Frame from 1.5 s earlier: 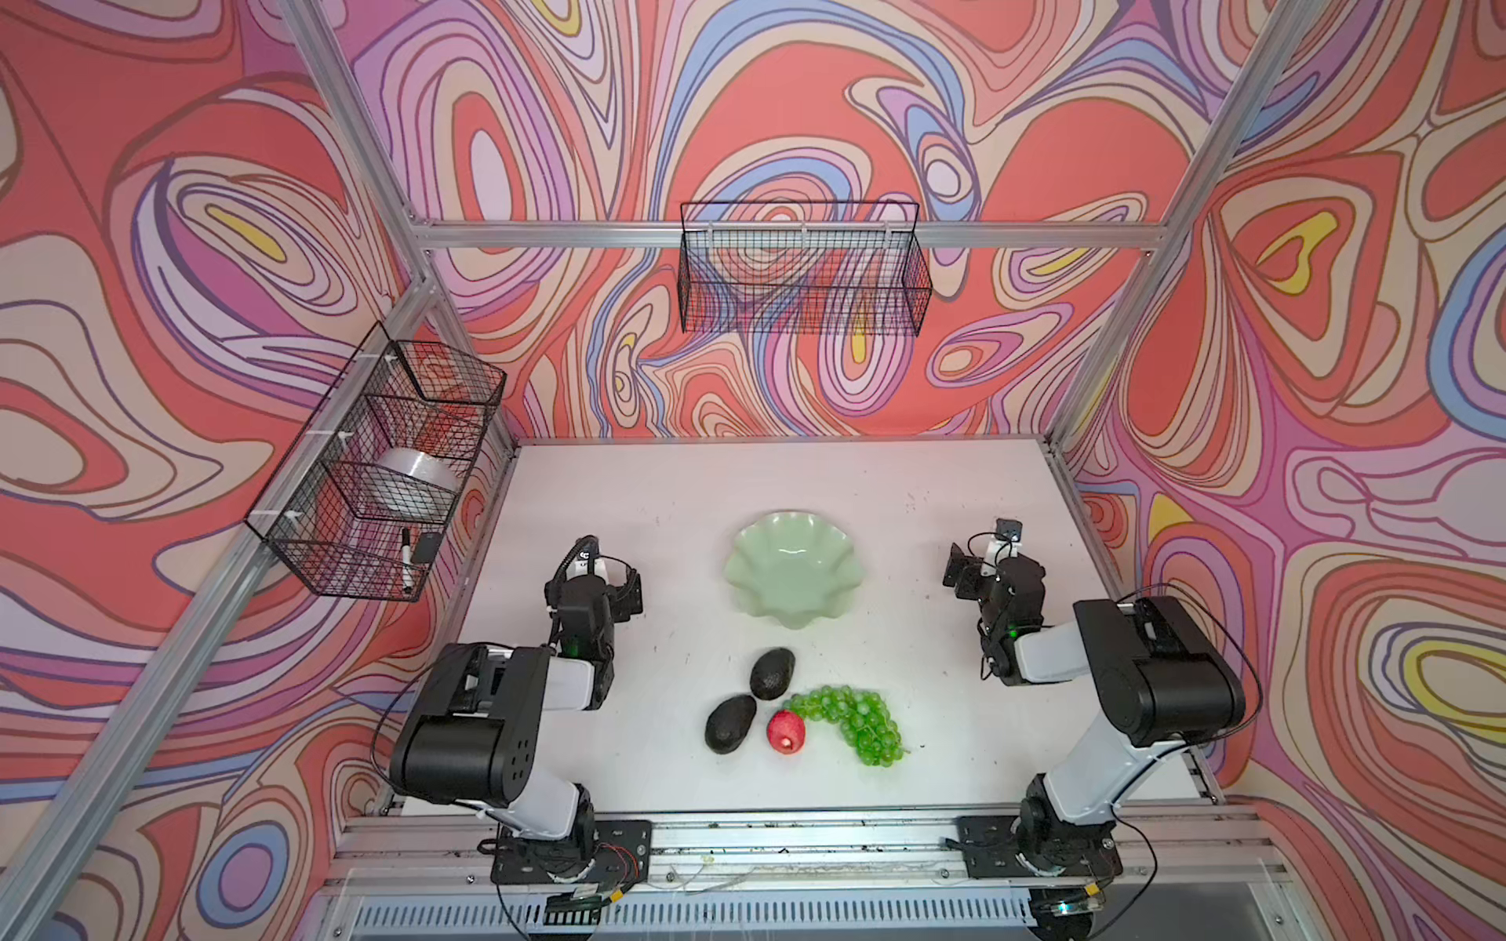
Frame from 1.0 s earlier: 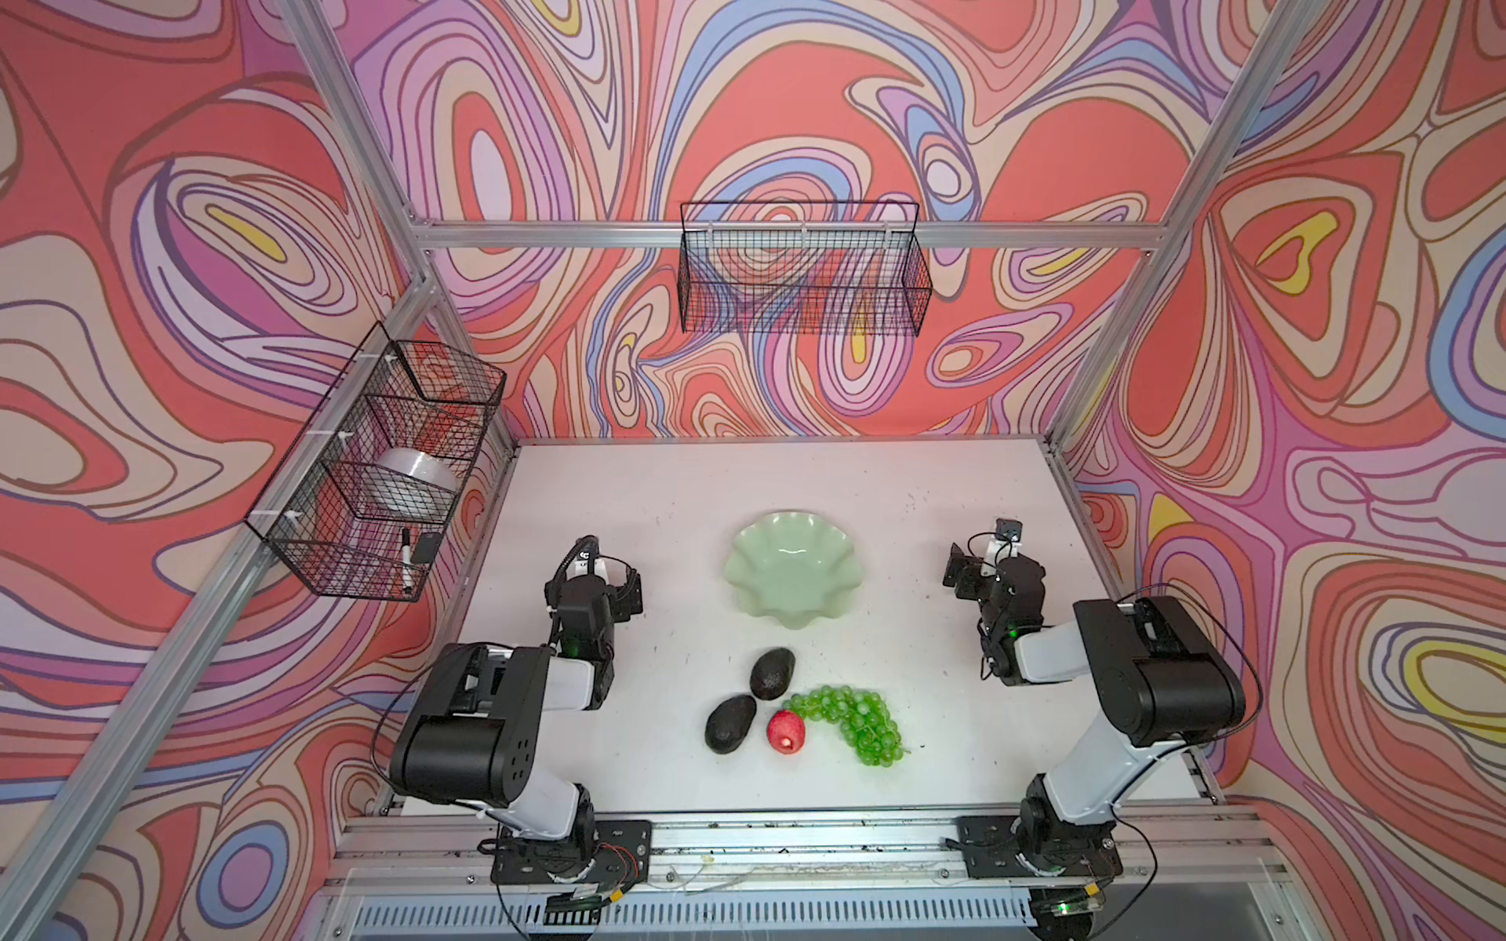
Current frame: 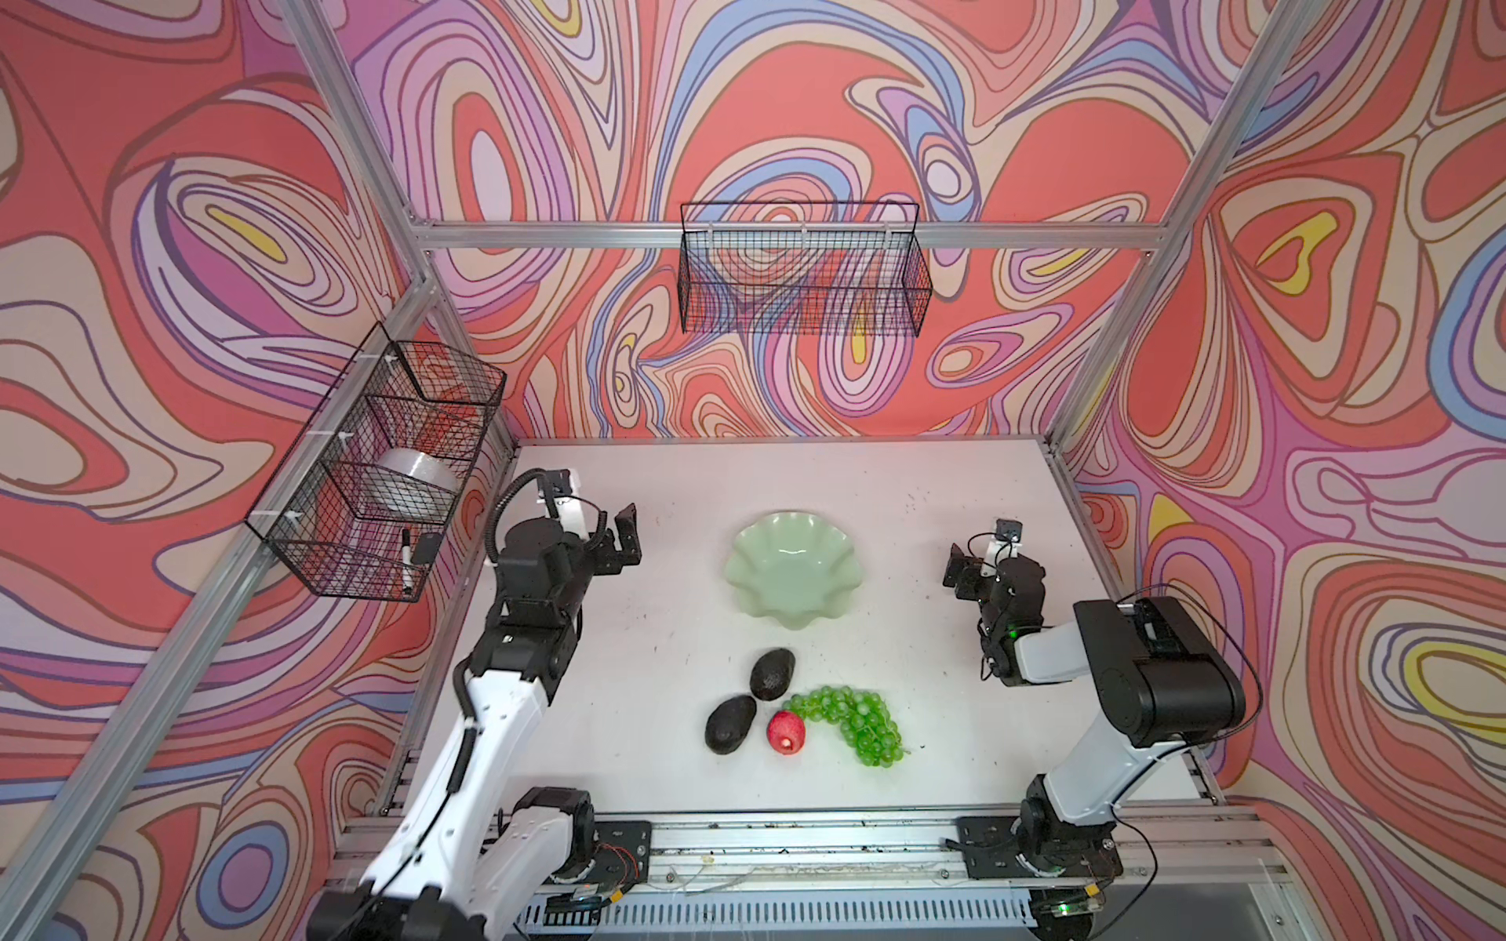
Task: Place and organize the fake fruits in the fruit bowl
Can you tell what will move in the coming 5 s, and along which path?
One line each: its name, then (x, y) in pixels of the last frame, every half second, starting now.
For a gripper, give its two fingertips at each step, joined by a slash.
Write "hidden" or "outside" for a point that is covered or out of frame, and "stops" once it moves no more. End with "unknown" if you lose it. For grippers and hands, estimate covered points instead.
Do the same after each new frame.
dark avocado: (730, 722) (730, 722) (730, 722) hidden hidden hidden hidden (802, 562) stops
left gripper: (548, 506)/(633, 503) (626, 615)/(688, 618) (703, 724)/(742, 733) (707, 733)/(741, 744) (705, 731)/(735, 741) (699, 690)/(732, 701) (779, 579)/(809, 586) (784, 574)/(814, 579) (788, 576)/(819, 583) (775, 572)/(823, 579) (713, 635)/(765, 651)

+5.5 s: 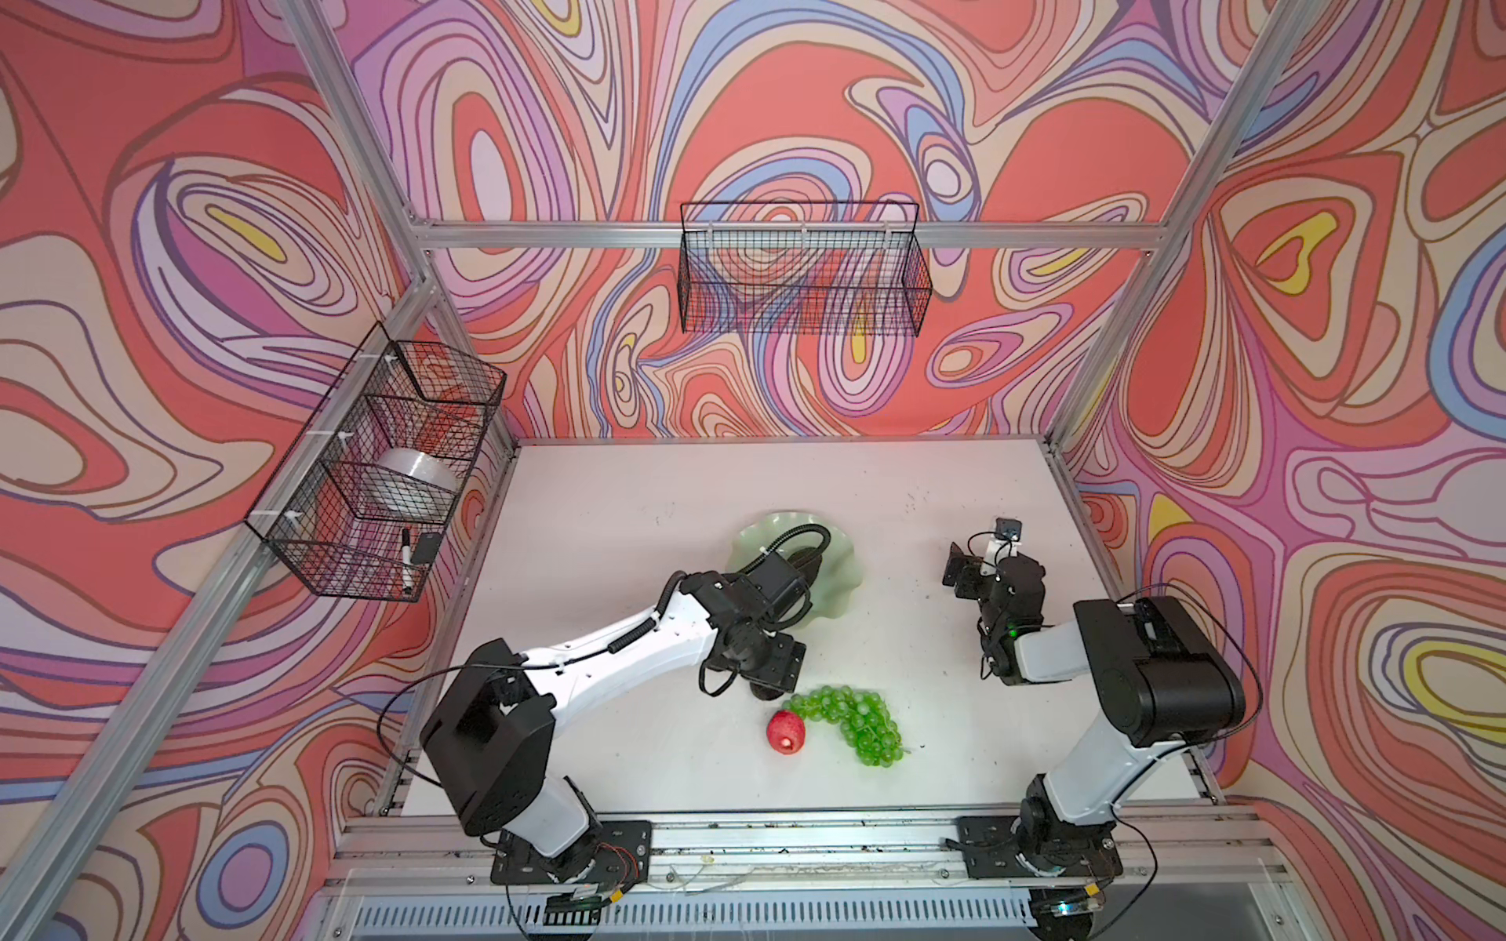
dark avocado: (772, 673) (772, 673) (755, 680) hidden hidden (769, 567) stops
left gripper: (746, 675)/(793, 689) (751, 680)/(798, 692) (740, 684)/(771, 694) (731, 612)/(764, 618) (755, 580)/(788, 585) (755, 577)/(786, 584) (745, 574)/(793, 582) (735, 619)/(788, 631) (743, 685)/(794, 700) (761, 724)/(809, 740) (766, 731)/(804, 745)

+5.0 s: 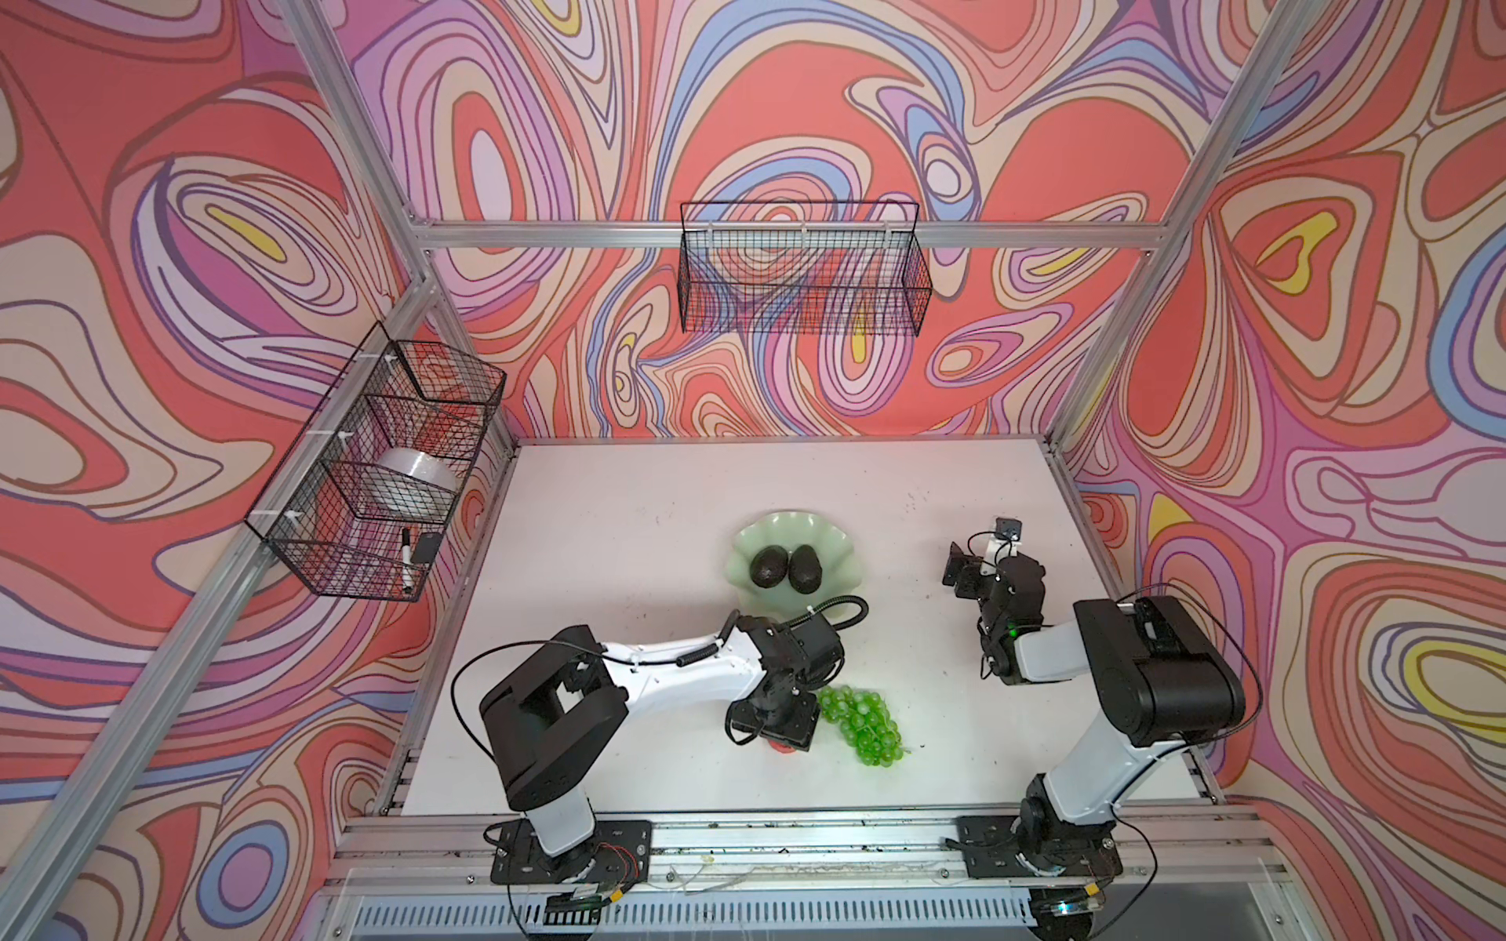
red apple: (786, 732) (774, 722) hidden hidden hidden (784, 598) stops
left gripper: (767, 732)/(805, 746) (760, 708)/(793, 720) (772, 605)/(805, 611) (771, 604)/(804, 609) (768, 601)/(802, 608) (761, 625)/(803, 626) (754, 702)/(790, 678) (772, 742)/(809, 715) (797, 745)/(833, 715) (814, 739)/(845, 710) (817, 734)/(843, 715)

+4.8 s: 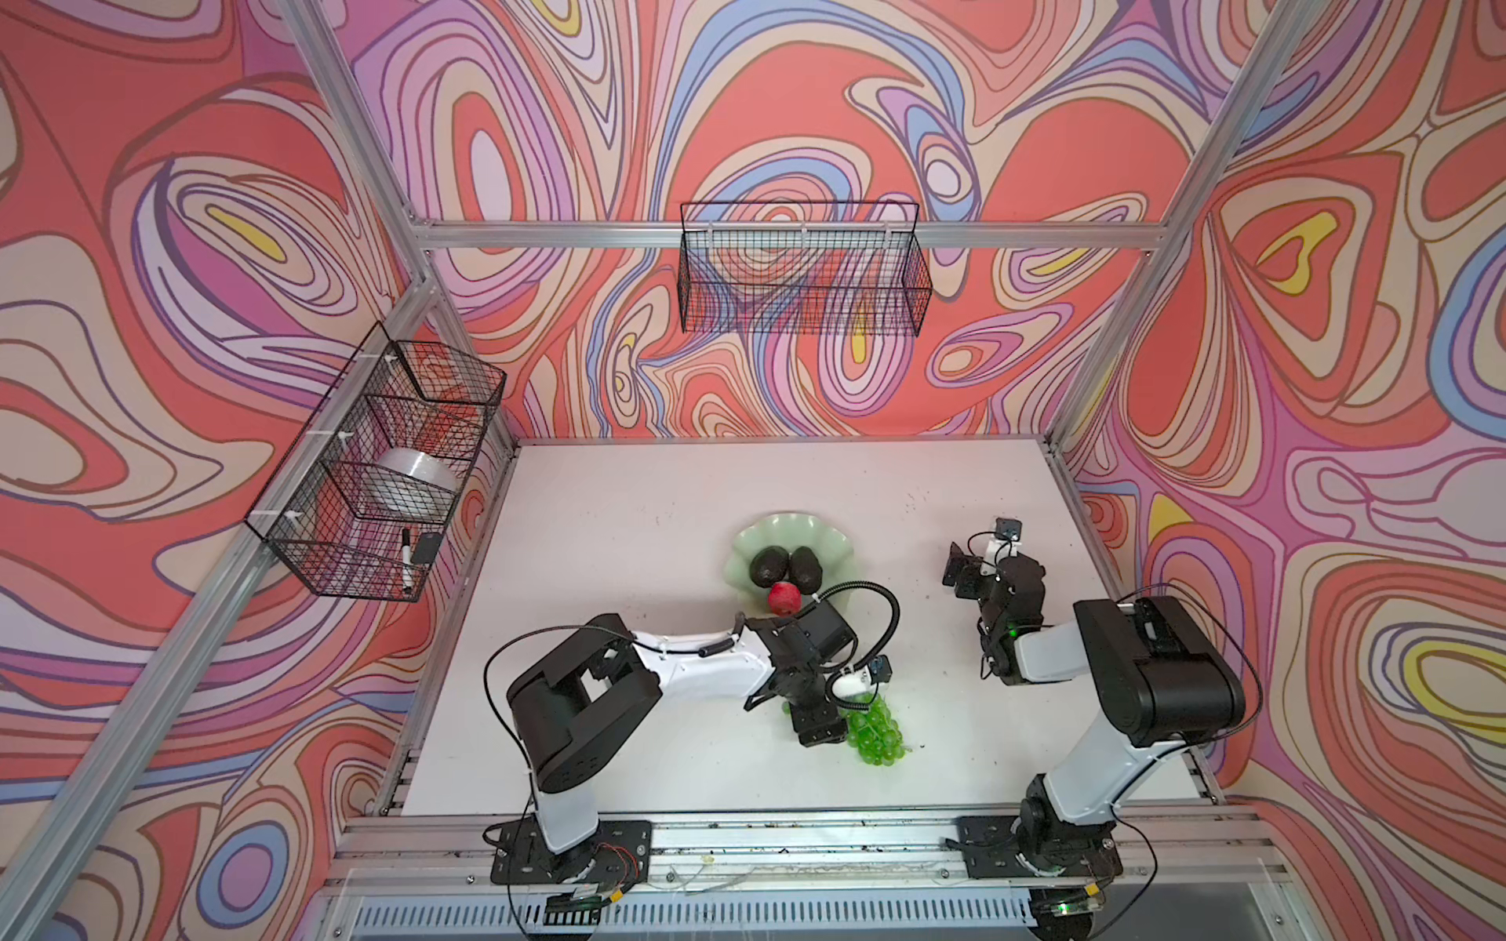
green grape bunch: (859, 722) (859, 718) (860, 715) (861, 713) (860, 712) (859, 711) (852, 701) (835, 678) (824, 562) (808, 548) (800, 547)
left gripper: (817, 741)/(845, 720) (817, 722)/(840, 708) (813, 723)/(838, 703) (809, 725)/(835, 699) (815, 719)/(838, 698) (820, 714)/(841, 697) (820, 702)/(839, 687) (809, 680)/(831, 663) (793, 572)/(814, 553) (785, 552)/(805, 535) (781, 551)/(800, 534)

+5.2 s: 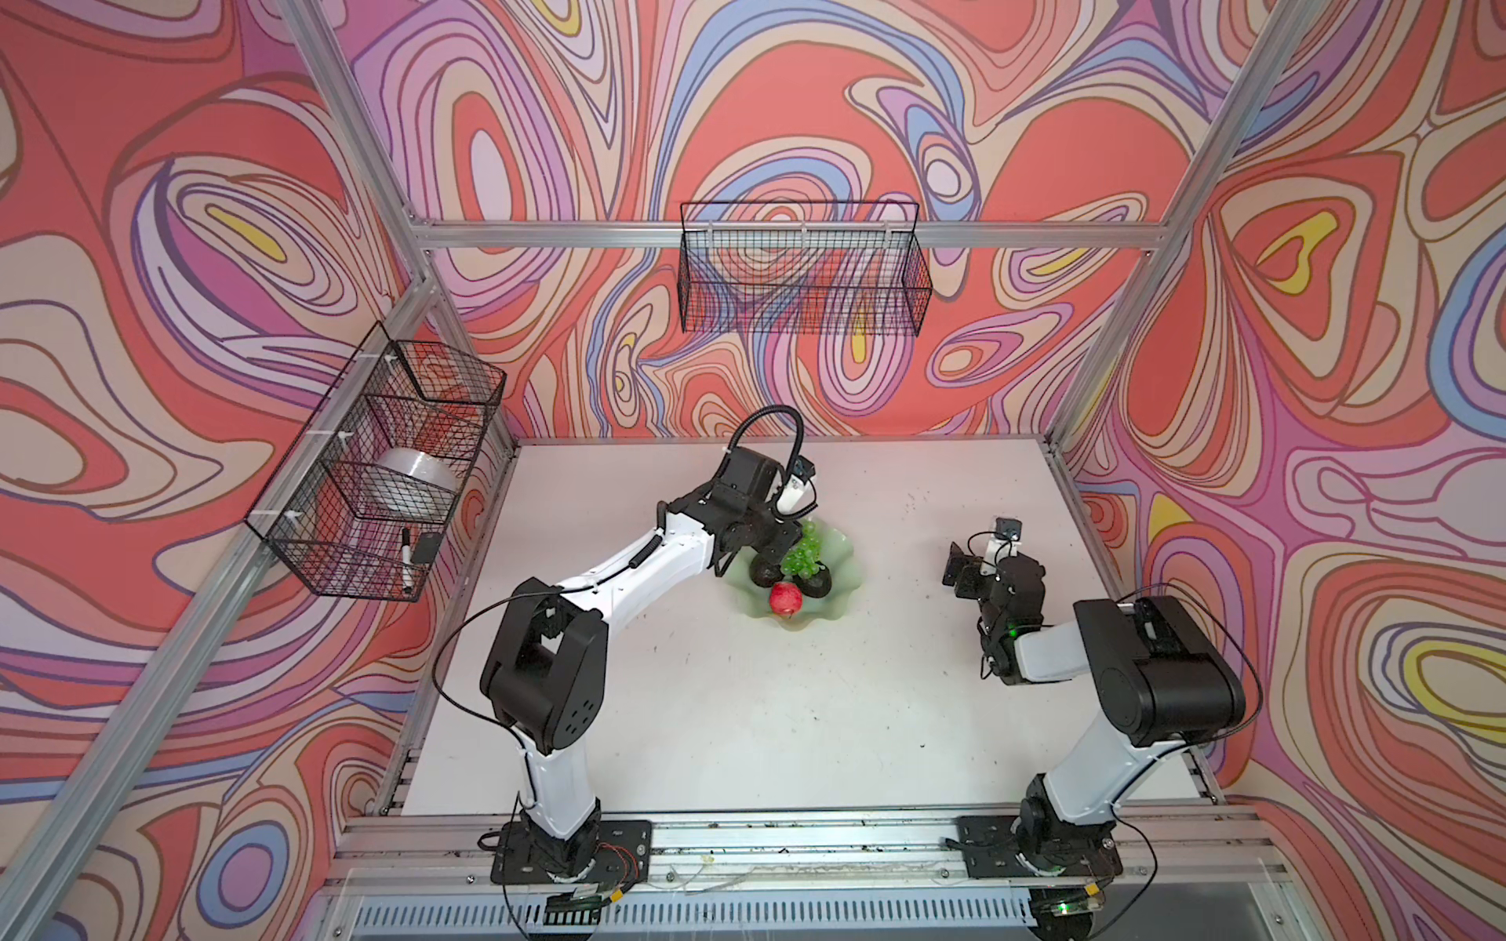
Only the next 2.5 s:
left gripper: (781, 558)/(800, 541) (786, 579)/(809, 555) (740, 569)/(779, 544) (652, 543)/(708, 529) (569, 577)/(646, 572) (555, 590)/(633, 586)

